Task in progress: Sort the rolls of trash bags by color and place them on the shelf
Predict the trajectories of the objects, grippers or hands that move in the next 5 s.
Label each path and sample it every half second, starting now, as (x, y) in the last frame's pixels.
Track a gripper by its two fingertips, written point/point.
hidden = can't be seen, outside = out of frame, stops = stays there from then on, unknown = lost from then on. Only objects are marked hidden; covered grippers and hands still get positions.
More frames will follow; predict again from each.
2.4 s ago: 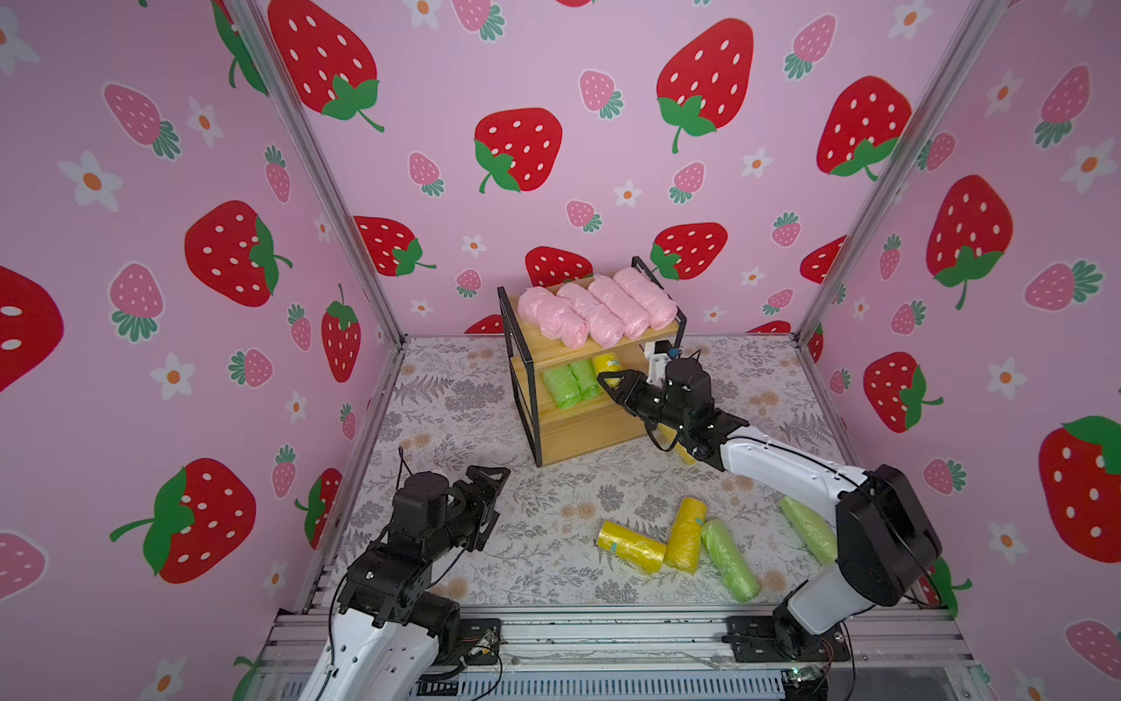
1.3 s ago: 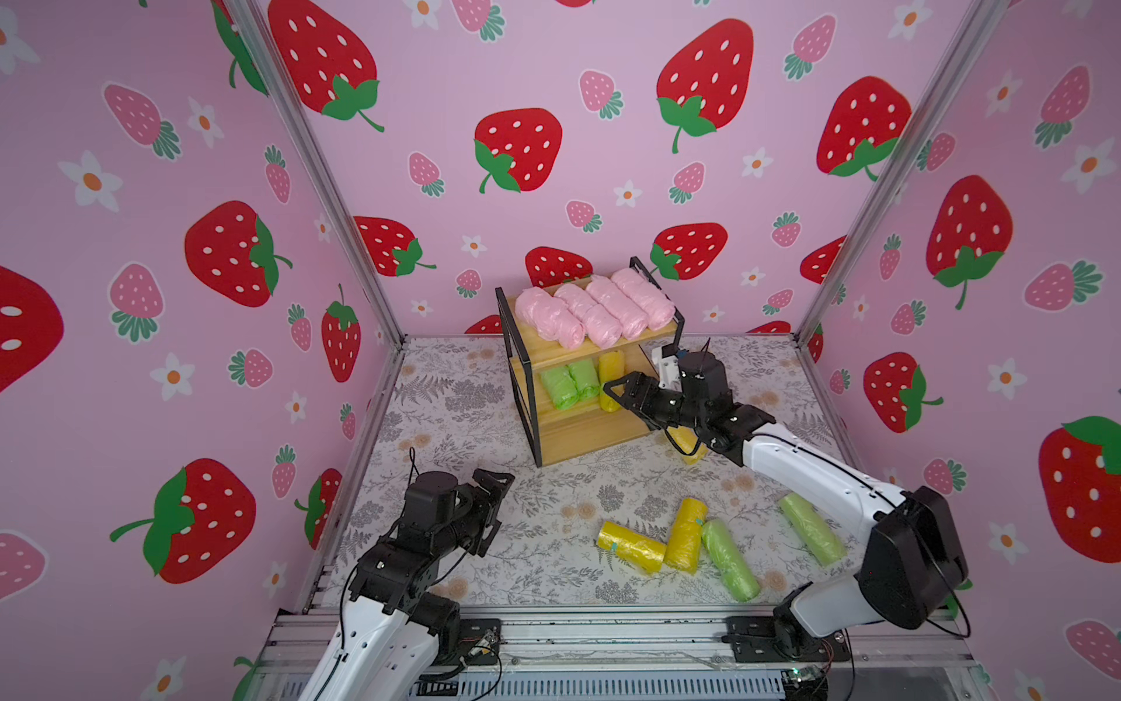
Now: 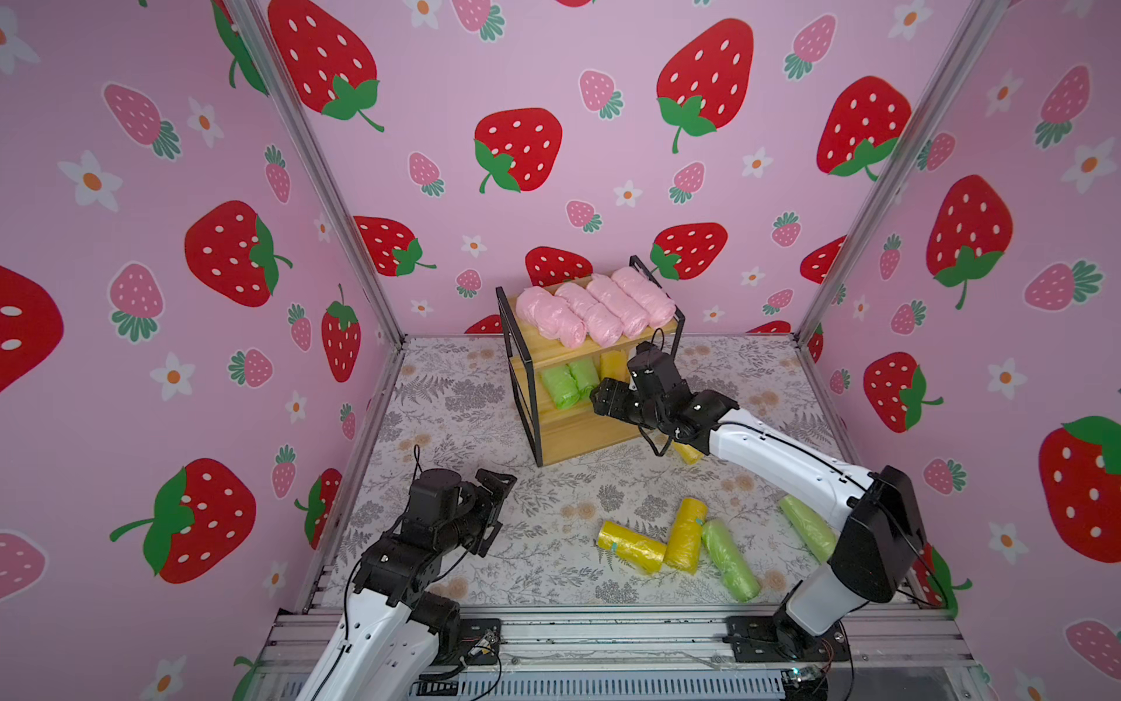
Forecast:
yellow trash bag roll: (615, 377) (613, 377) (617, 380) (655, 431) (606, 464) (575, 438) (569, 434) (557, 437) stops
robot's right gripper: (592, 392)/(622, 402) (597, 390)/(624, 397) (605, 392)/(621, 395) (646, 447)/(661, 451) (602, 474)/(614, 480) (570, 440)/(576, 448) (565, 427)/(567, 436) (564, 430)/(571, 450) (585, 450)/(608, 466) (613, 490)/(648, 484) (623, 552)/(657, 528)

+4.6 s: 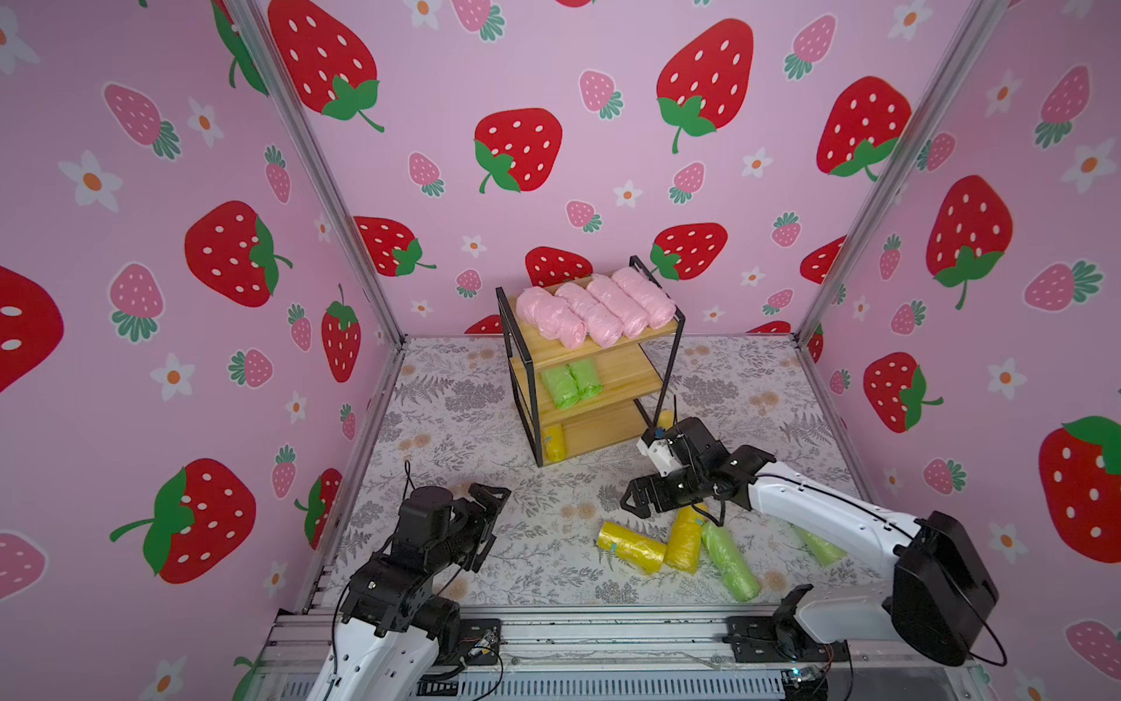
yellow trash bag roll: (631, 545) (631, 545) (629, 545) (629, 543) (623, 511) (612, 480) (615, 493) (614, 495) (602, 490) (587, 482) (579, 479)
robot's left gripper: (494, 534)/(509, 492) (494, 536)/(509, 493) (494, 538)/(509, 495) (497, 531)/(513, 488) (538, 492)/(550, 463) (596, 486)/(617, 480) (608, 476)/(624, 473) (621, 487)/(626, 488) (597, 482)/(602, 478) (580, 469)/(584, 463) (575, 475)/(579, 467)
robot's right gripper: (621, 505)/(656, 496) (623, 556)/(656, 529) (629, 570)/(659, 545) (635, 569)/(649, 559) (624, 537)/(638, 530) (613, 505)/(623, 502) (615, 523)/(622, 520) (614, 523)/(629, 517) (641, 518)/(663, 510) (601, 501)/(628, 497) (584, 505)/(608, 497)

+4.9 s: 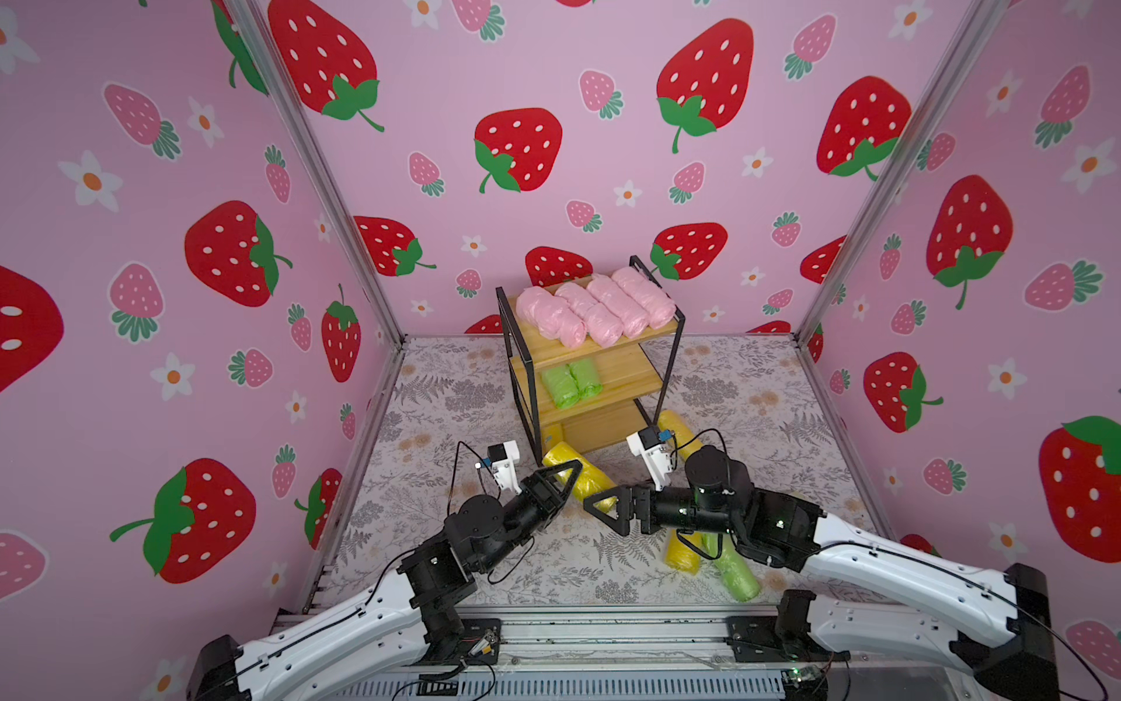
yellow trash bag roll: (580, 478) (575, 481) (570, 484) (599, 470) (604, 443) (584, 431) stops
robot's left gripper: (575, 472)/(580, 464) (572, 475)/(576, 467) (565, 478)/(568, 470) (544, 490)/(560, 466) (512, 495)/(527, 472) (500, 502)/(518, 478) (499, 506)/(517, 480) (502, 508)/(520, 481) (505, 509)/(524, 482) (514, 510)/(536, 484) (521, 511)/(545, 486)
robot's right gripper: (584, 506)/(610, 498) (575, 508)/(600, 499) (581, 498)/(591, 495) (600, 483)/(610, 484) (609, 449)/(615, 455) (579, 419)/(584, 425) (575, 419)/(580, 426) (578, 420)/(590, 436) (599, 435)/(617, 454) (656, 494)/(693, 515) (669, 548)/(706, 562)

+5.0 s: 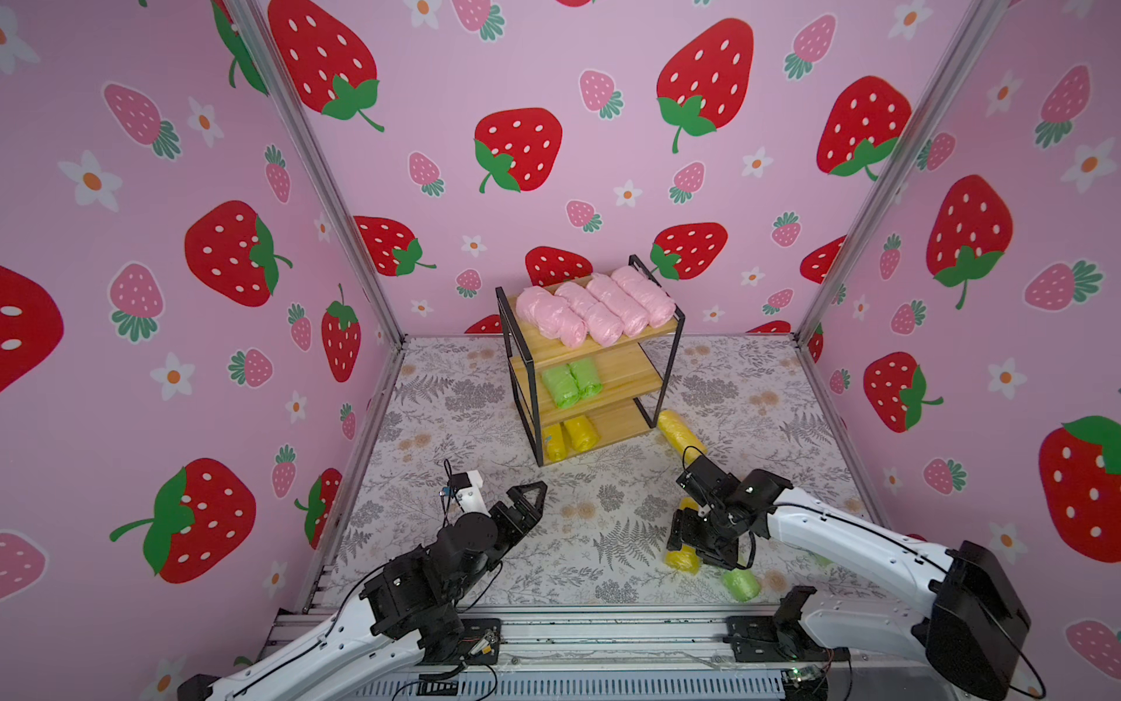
yellow trash bag roll: (687, 533) (685, 535) (680, 533) (661, 492) (626, 490) (606, 496) (604, 492) (603, 489) (605, 487) (603, 492) (581, 497)
robot's left gripper: (521, 511)/(545, 486) (518, 510)/(542, 485) (518, 511)/(541, 486) (539, 498)/(562, 479) (568, 478)/(589, 475) (583, 475)/(601, 476) (587, 472)/(598, 471) (591, 469)/(597, 467) (595, 469)/(601, 465) (596, 475)/(601, 470) (567, 477)/(572, 470)
robot's right gripper: (669, 548)/(706, 562) (667, 556)/(700, 564) (673, 555)/(689, 558) (648, 517)/(661, 518) (614, 522)/(620, 522) (599, 529)/(605, 528) (595, 525)/(600, 525) (594, 524)/(599, 523) (589, 519)/(601, 519) (591, 508)/(611, 510) (606, 488)/(633, 497)

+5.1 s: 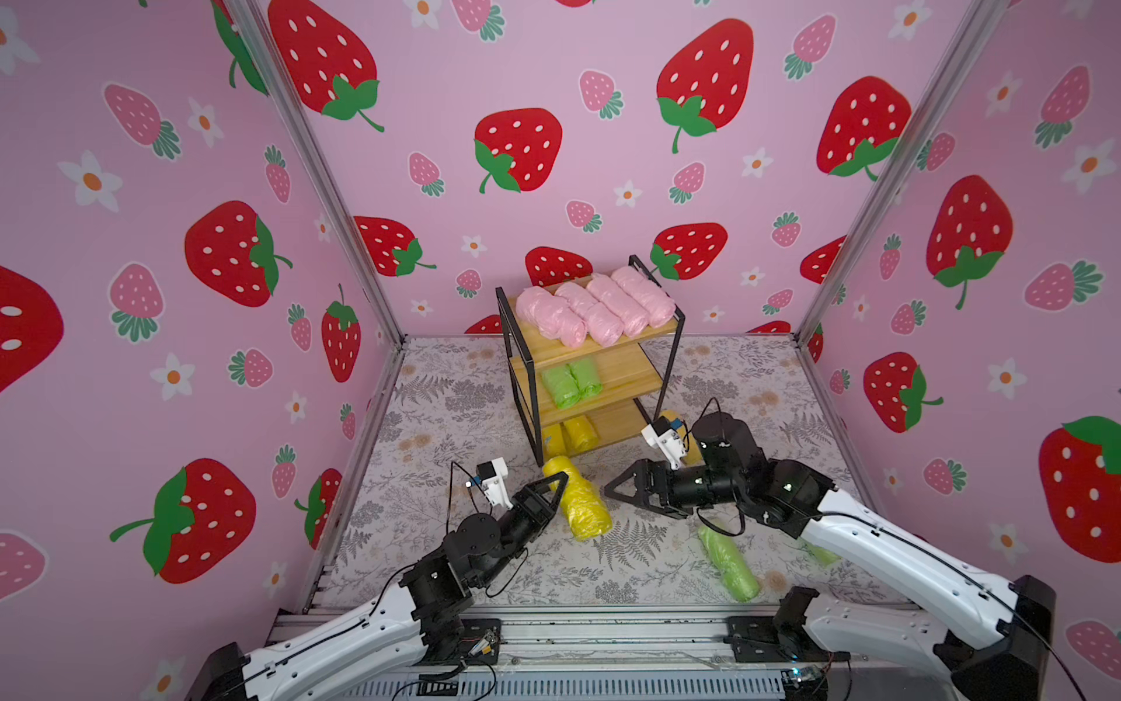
yellow trash bag roll: (576, 498) (567, 494) (569, 494) (570, 494) (584, 484) (620, 449) (606, 433) (605, 424) stops
robot's left gripper: (561, 482)/(565, 475) (551, 484)/(555, 475) (552, 484)/(557, 475) (550, 482)/(554, 473) (538, 492)/(548, 465) (522, 501)/(533, 474) (519, 504)/(530, 478) (518, 504)/(531, 479) (519, 504)/(533, 479) (523, 506)/(539, 479) (537, 505)/(560, 478)
robot's right gripper: (605, 492)/(632, 503) (577, 495)/(604, 512) (567, 501)/(590, 514) (569, 510)/(577, 514) (585, 501)/(594, 505) (619, 460)/(626, 465) (604, 440)/(609, 445) (599, 425)/(605, 429) (599, 423)/(619, 437) (624, 426)/(657, 439) (682, 447)/(720, 461)

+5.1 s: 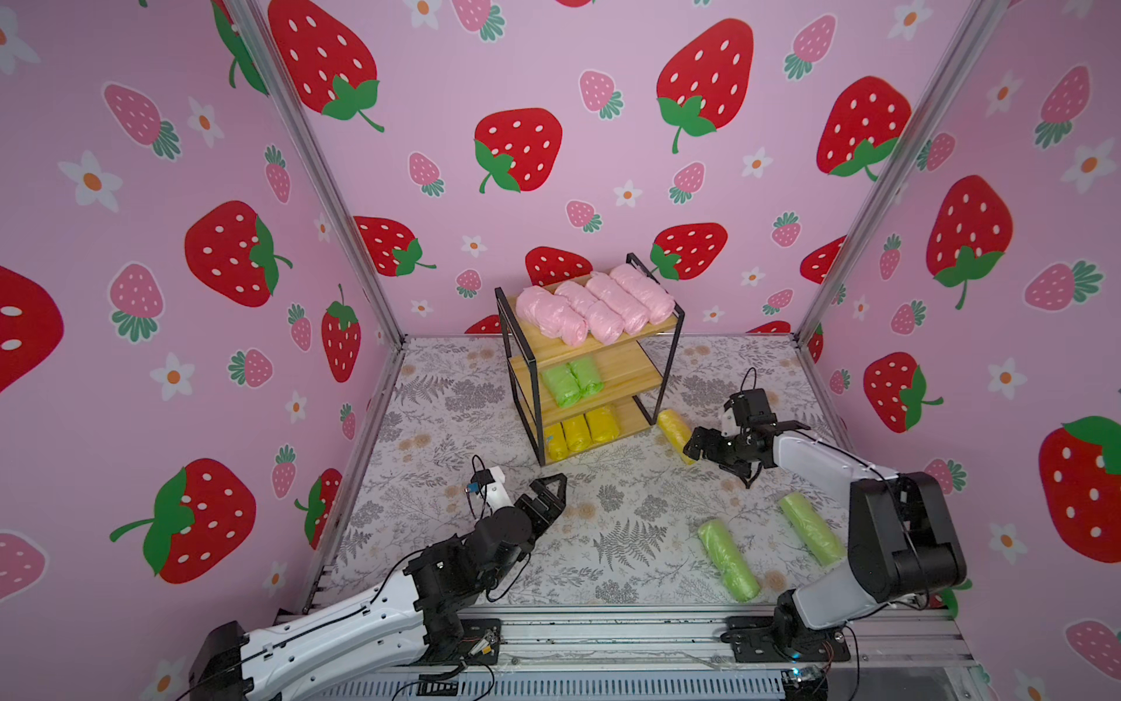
yellow trash bag roll: (680, 436) (680, 436) (681, 433) (687, 436) (688, 448) (657, 470) (632, 487) (627, 484) stops
robot's left gripper: (541, 504)/(564, 477) (544, 502)/(567, 475) (540, 503)/(561, 475) (540, 505)/(559, 476) (537, 511)/(555, 483) (590, 488)/(615, 474) (606, 479)/(629, 470) (620, 481)/(634, 476) (626, 480)/(634, 476) (620, 487)/(627, 479) (619, 479)/(624, 472)
robot's right gripper: (683, 451)/(718, 464) (676, 448)/(710, 460) (675, 443)/(704, 454) (680, 447)/(695, 454) (690, 454)/(704, 461) (658, 496)/(668, 499) (641, 511)/(650, 512) (634, 511)/(644, 512) (629, 503)/(654, 505) (632, 500)/(658, 508) (627, 496)/(645, 503)

